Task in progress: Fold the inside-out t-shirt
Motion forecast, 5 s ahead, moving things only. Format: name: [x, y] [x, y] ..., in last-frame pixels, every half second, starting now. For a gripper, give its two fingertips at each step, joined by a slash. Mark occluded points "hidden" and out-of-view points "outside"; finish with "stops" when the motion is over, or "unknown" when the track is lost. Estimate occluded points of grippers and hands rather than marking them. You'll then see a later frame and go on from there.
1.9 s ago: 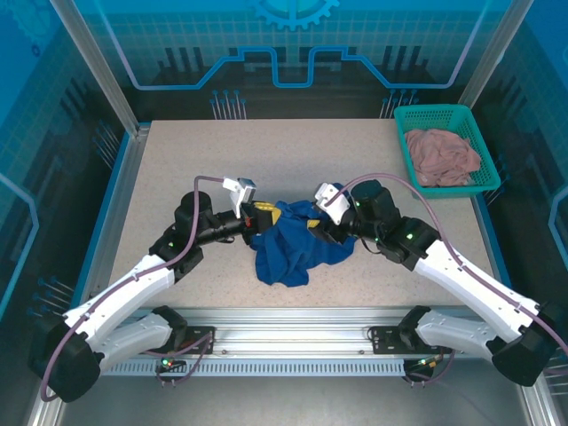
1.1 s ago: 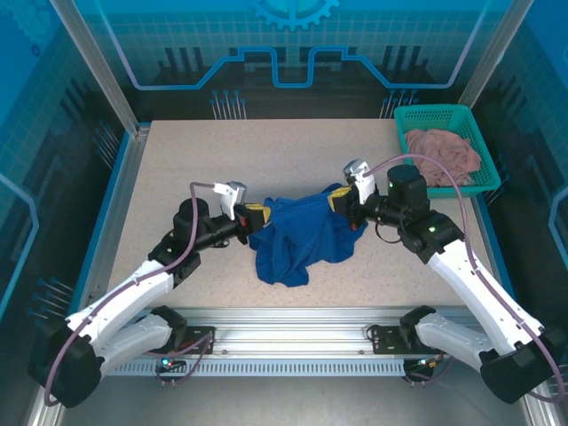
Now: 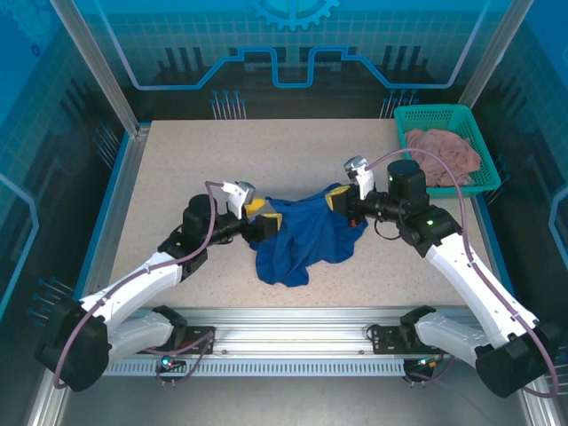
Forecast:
blue t-shirt: [304, 234] [304, 234] [304, 232] [304, 234] [303, 237] [302, 236] [301, 234] [299, 223] [291, 190] [292, 204] [295, 219]
robot's left gripper: [264, 202]/[281, 216] [271, 193]/[285, 208] [275, 203]/[276, 203] [276, 209]/[276, 209] [276, 209]/[276, 209] [271, 202]/[271, 202] [257, 190]/[258, 190] [241, 172]/[241, 172] [188, 117]/[189, 117] [219, 161]/[219, 161] [223, 176]/[223, 176]
robot's right gripper: [328, 196]/[328, 196] [328, 196]/[328, 196] [337, 189]/[338, 189] [328, 197]/[336, 194] [319, 200]/[332, 197] [309, 212]/[323, 212] [343, 207]/[364, 208] [358, 203]/[359, 203] [384, 147]/[384, 148] [354, 237]/[370, 239] [309, 198]/[329, 191]

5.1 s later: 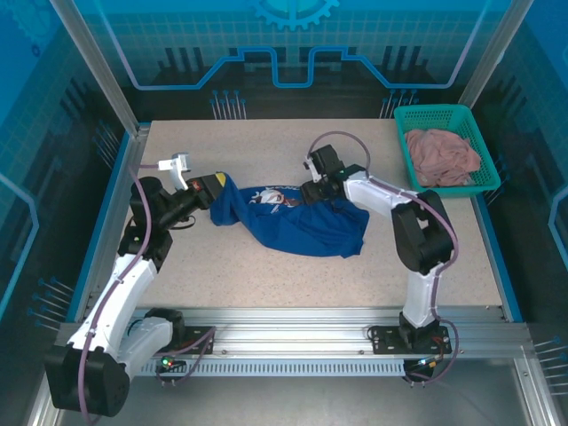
blue t-shirt: [295, 219] [299, 214] [279, 189] [282, 206] [285, 217] [284, 217] [280, 214] [277, 212] [278, 213] [279, 213] [276, 207]
robot's left gripper: [223, 176]/[223, 176] [211, 170]/[212, 170] [167, 122]/[167, 121] [186, 183]/[187, 183] [193, 194]/[193, 193] [194, 193]/[194, 193] [192, 193]/[192, 193] [164, 175]/[165, 175] [171, 179]/[171, 178] stops
robot's right gripper: [307, 195]/[324, 188] [338, 161]/[338, 161] [377, 143]/[377, 143] [360, 241]/[362, 242] [355, 247]/[366, 250] [342, 240]/[360, 239] [347, 241]/[362, 238] [363, 227]/[370, 227] [346, 247]/[363, 248] [348, 239]/[353, 240] [350, 243]/[353, 244]

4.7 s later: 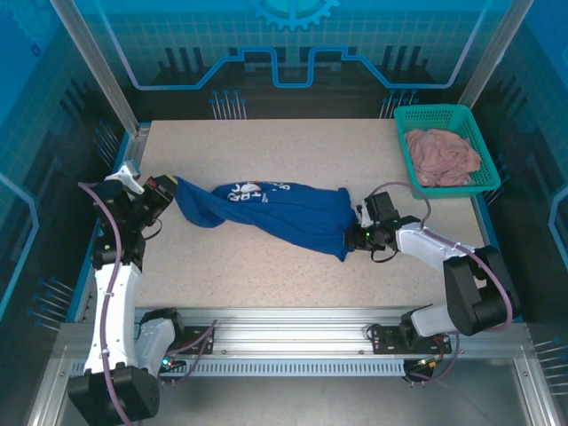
blue t-shirt: [279, 213] [275, 203] [271, 193] [266, 160] [256, 169] [248, 173] [232, 154] [233, 160] [252, 196] [256, 211] [254, 210]
robot's left gripper: [173, 179]/[173, 178] [173, 179]/[174, 178] [163, 151]/[163, 150] [123, 85]/[124, 84] [28, 53]/[28, 53] [103, 44]/[104, 43] [72, 40]/[73, 40] [25, 38]/[26, 38] [171, 51]/[174, 49] [191, 127]/[208, 114] [226, 195]/[241, 182]
robot's right gripper: [347, 240]/[355, 241] [354, 236]/[354, 236] [370, 165]/[371, 165] [405, 115]/[405, 115] [459, 109]/[460, 109] [414, 104]/[414, 104] [425, 108]/[425, 108] [452, 118]/[453, 118] [387, 97]/[390, 97] [358, 154]/[374, 154] [336, 230]/[350, 224]

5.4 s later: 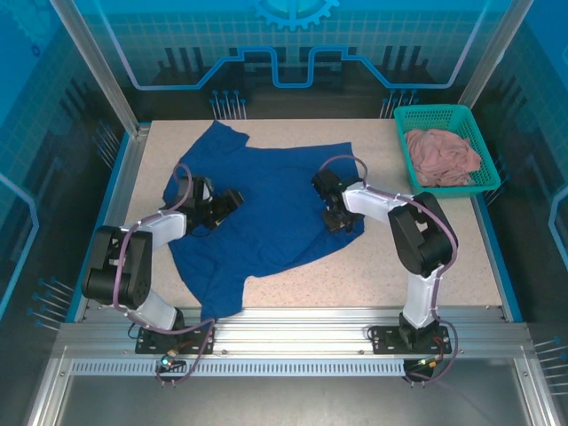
robot's left gripper: [225, 215]/[240, 202] [227, 217]/[242, 204] [229, 213]/[244, 200] [229, 212]/[244, 199] [229, 212]/[244, 199] [230, 212]/[245, 199] [230, 212]/[245, 199] [230, 213]/[245, 201] [227, 216]/[242, 203] [219, 254]/[238, 246] [256, 243]/[274, 238]
robot's right gripper: [336, 225]/[347, 220] [359, 216]/[360, 216] [377, 209]/[385, 207] [370, 213]/[382, 212] [371, 219]/[376, 219] [366, 202]/[366, 202] [356, 210]/[356, 210] [360, 229]/[362, 230] [365, 226]/[365, 226] [361, 218]/[361, 218] [364, 206]/[364, 206]

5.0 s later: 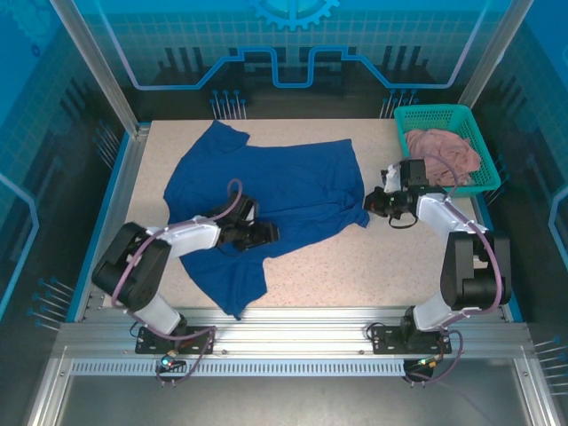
blue t-shirt: [255, 206] [268, 191] [268, 191] [268, 191] [269, 191] [269, 190] [267, 185] [264, 168] [260, 164] [275, 186] [276, 122]
robot's left gripper: [256, 243]/[275, 238] [283, 204]/[301, 200] [284, 247]/[299, 252] [290, 262]/[302, 270] [295, 264]/[307, 274] [296, 271]/[298, 273] [276, 244]/[276, 244] [166, 139]/[166, 139] [91, 96]/[92, 96] [143, 73]/[143, 73] [141, 18]/[141, 18]
robot's right gripper: [364, 206]/[364, 206] [367, 198]/[367, 198] [368, 198]/[368, 198] [367, 199]/[367, 199] [367, 199]/[367, 199] [367, 199]/[367, 199] [369, 194]/[369, 194] [392, 133]/[393, 133] [427, 118]/[427, 118] [428, 96]/[429, 96] [423, 52]/[424, 52]

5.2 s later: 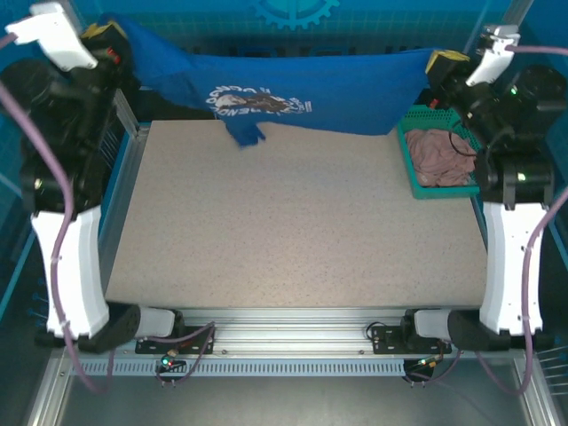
blue t-shirt: [275, 88] [252, 160] [252, 182] [258, 193] [264, 203] [264, 203] [264, 203] [267, 200] [272, 193] [274, 188] [276, 183]
robot's left gripper: [111, 22]/[112, 21] [34, 46]/[35, 46] [190, 48]/[191, 48] [213, 116]/[232, 110] [219, 182]/[237, 173] [228, 197]/[247, 189] [223, 205]/[243, 197] [233, 232]/[253, 226] [252, 206]/[271, 200] [264, 177]/[283, 172] [244, 235]/[266, 236]
robot's right gripper: [436, 54]/[436, 54] [480, 90]/[480, 89] [406, 75]/[407, 75] [360, 116]/[371, 117] [372, 205]/[388, 207] [373, 234]/[386, 239] [378, 236]/[379, 236] [387, 220]/[387, 220] [388, 215]/[388, 216] [392, 201]/[392, 201] [391, 201]/[392, 201]

